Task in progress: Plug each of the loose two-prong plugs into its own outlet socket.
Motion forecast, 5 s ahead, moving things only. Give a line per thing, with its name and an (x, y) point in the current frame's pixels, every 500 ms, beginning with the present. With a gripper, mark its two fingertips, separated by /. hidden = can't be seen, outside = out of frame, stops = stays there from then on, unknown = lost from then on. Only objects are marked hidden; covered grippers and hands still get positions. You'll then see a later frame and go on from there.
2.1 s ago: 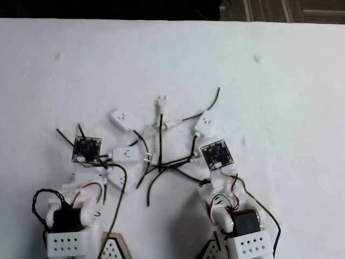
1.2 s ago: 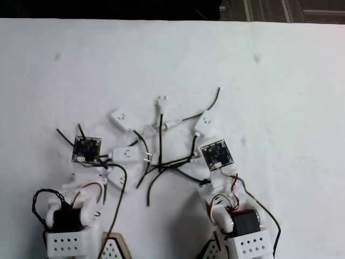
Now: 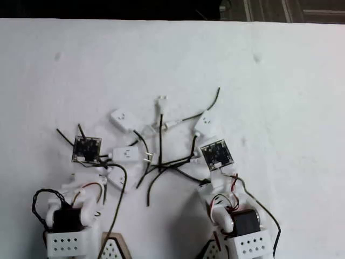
white outlet socket with black cord: (125, 154) (125, 154) (125, 154) (125, 154) (125, 154) (125, 154) (125, 154) (125, 153) (125, 147) stops
white outlet socket with black cord: (120, 178) hidden hidden hidden (120, 178) (120, 178) (120, 178) hidden (126, 179) hidden (114, 175)
left gripper: (91, 159)/(97, 159) (88, 152)/(96, 157) (86, 144)/(94, 156) (90, 146)/(97, 167) (95, 151)/(101, 181) (107, 166)/(112, 195) (113, 164)/(119, 184) (117, 163)/(119, 181) (116, 169)/(119, 192) (113, 161)/(127, 178) (105, 152)/(117, 167)

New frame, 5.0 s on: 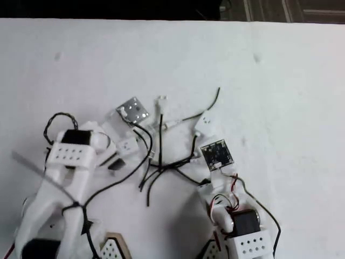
left gripper: (105, 152)/(117, 167) (115, 163)/(122, 190) (111, 175)/(115, 207) (113, 173)/(114, 194) (115, 168)/(119, 189) (116, 165)/(125, 190) (119, 160)/(128, 182) (123, 155)/(131, 174) (123, 153)/(131, 171) (118, 155)/(125, 174) (114, 157)/(120, 177)

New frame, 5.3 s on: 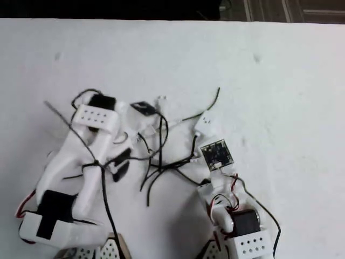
white outlet socket with black cord: (125, 146) (125, 145) (124, 144) (124, 144) (123, 144) (121, 143) stops
left gripper: (112, 159)/(117, 179) (109, 159)/(117, 177) (106, 159)/(117, 174) (104, 160)/(117, 176) (103, 161)/(117, 180) (102, 162)/(116, 180) (98, 162)/(113, 182) (91, 163)/(102, 176) (83, 163)/(91, 170) (81, 164)/(88, 169) (80, 164)/(87, 168)
right gripper: (204, 180)/(210, 178) (204, 180)/(210, 178) (204, 180)/(210, 178) (204, 180)/(210, 178) (204, 180)/(210, 178) (204, 180)/(210, 178) (204, 180)/(210, 178) (204, 180)/(210, 178) (204, 180)/(210, 178) (204, 175)/(210, 169) (203, 168)/(210, 158)

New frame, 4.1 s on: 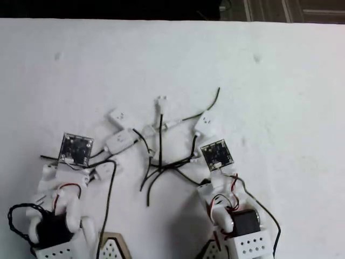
white two-prong plug with black cord: (198, 161) (198, 161) (198, 161) (198, 161) (199, 161) (199, 162) (199, 162) (197, 160) (196, 158) (195, 157) (196, 153)
white outlet socket with black cord: (207, 148) (207, 148) (207, 148) (207, 148) (207, 148) (207, 148) (207, 148) (204, 144) (204, 143) (204, 142) (205, 140)
left gripper: (81, 163)/(88, 169) (81, 164)/(88, 169) (80, 164)/(87, 168) (80, 165)/(86, 168) (80, 165)/(86, 168) (80, 165)/(86, 168) (80, 165)/(86, 168) (80, 165)/(86, 168) (80, 165)/(86, 168) (78, 164)/(85, 167) (72, 158)/(78, 161)
right gripper: (204, 180)/(210, 178) (204, 173)/(210, 167) (203, 166)/(210, 156) (198, 158)/(204, 142) (187, 161)/(190, 143) (192, 165)/(196, 147) (191, 166)/(195, 150) (187, 161)/(191, 148) (189, 161)/(193, 150) (194, 163)/(196, 152) (196, 160)/(200, 151)

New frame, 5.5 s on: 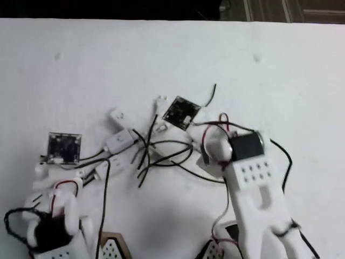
white two-prong plug with black cord: (197, 149) (187, 151) (156, 163) (134, 163) (137, 171) (163, 159) (176, 157) (190, 149) (199, 144) stops
left gripper: (65, 153)/(71, 155) (71, 138)/(76, 139) (111, 138)/(115, 139) (129, 150)/(134, 154) (129, 157)/(133, 161) (92, 135)/(97, 137) (86, 142)/(93, 149) (86, 150)/(96, 162) (88, 159)/(101, 176) (95, 164)/(110, 185) (105, 163)/(119, 181)
right gripper: (199, 158)/(203, 149) (186, 157)/(191, 152) (155, 170)/(159, 164) (132, 171)/(136, 165) (136, 175)/(140, 169) (162, 165)/(166, 160) (176, 163)/(181, 159) (186, 151)/(192, 147) (192, 144)/(199, 141) stops

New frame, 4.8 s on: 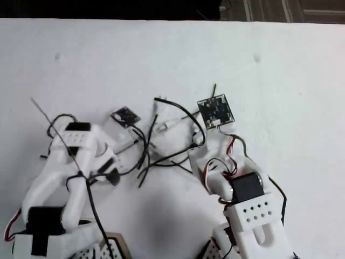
white outlet socket with black cord: (109, 168) (121, 163) (121, 163) (121, 163) (121, 163) (121, 163) (121, 163) (121, 163) (123, 165) stops
white two-prong plug with black cord: (199, 145) (199, 146) (189, 149) (180, 152) (150, 158) (125, 155) (114, 149) (113, 149) (118, 152) (122, 152) (123, 152)
left gripper: (101, 163)/(115, 184) (112, 161)/(124, 177) (91, 157)/(107, 167) (71, 153)/(91, 158) (59, 166)/(80, 168) (58, 173)/(79, 174) stops
right gripper: (192, 145)/(199, 142) (192, 146)/(199, 144) (182, 151)/(189, 147) (172, 156)/(178, 151) (145, 161)/(150, 156) (123, 161)/(128, 156) (114, 159)/(119, 154) (114, 160)/(118, 155) (118, 163)/(122, 157) (120, 162)/(125, 157) (122, 162)/(126, 157)

